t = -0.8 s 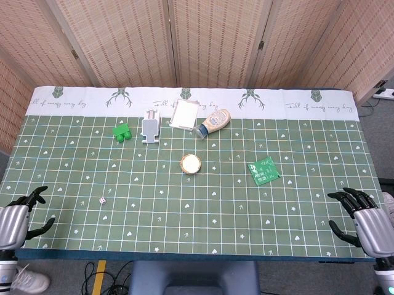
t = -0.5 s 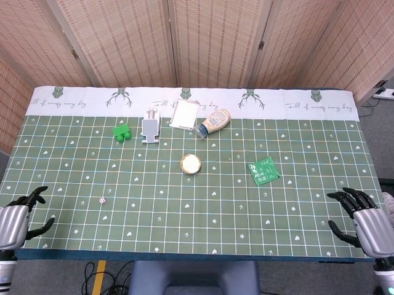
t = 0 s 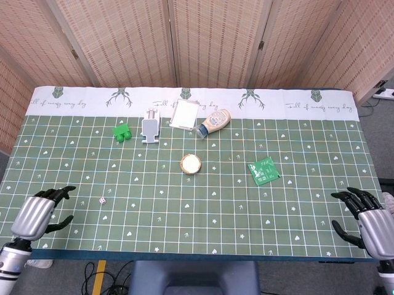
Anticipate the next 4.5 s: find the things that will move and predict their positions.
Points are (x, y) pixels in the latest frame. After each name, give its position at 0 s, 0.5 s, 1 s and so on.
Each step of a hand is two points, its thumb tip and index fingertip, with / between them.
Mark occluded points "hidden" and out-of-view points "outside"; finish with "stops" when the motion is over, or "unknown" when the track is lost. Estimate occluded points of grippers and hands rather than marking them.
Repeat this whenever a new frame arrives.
small white die: (102, 200) (102, 200) (102, 200) (102, 200) (102, 200) (103, 200) (103, 200) (105, 199) (115, 190) (124, 183)
left robot hand: (73, 217)/(75, 187) (103, 211)/(111, 189) (105, 207)/(111, 191) (101, 206)/(105, 194) (102, 203)/(104, 195) (102, 203)/(104, 195) (103, 204)/(104, 197) (105, 203)/(104, 195) (102, 191)/(101, 169) (99, 182)/(98, 147)
right robot hand: (333, 221)/(331, 195) (337, 222)/(336, 196) (339, 222)/(337, 196) (337, 222)/(337, 195) (339, 222)/(338, 196) (339, 222)/(338, 196) (340, 223)/(339, 197) (341, 222)/(340, 196) stops

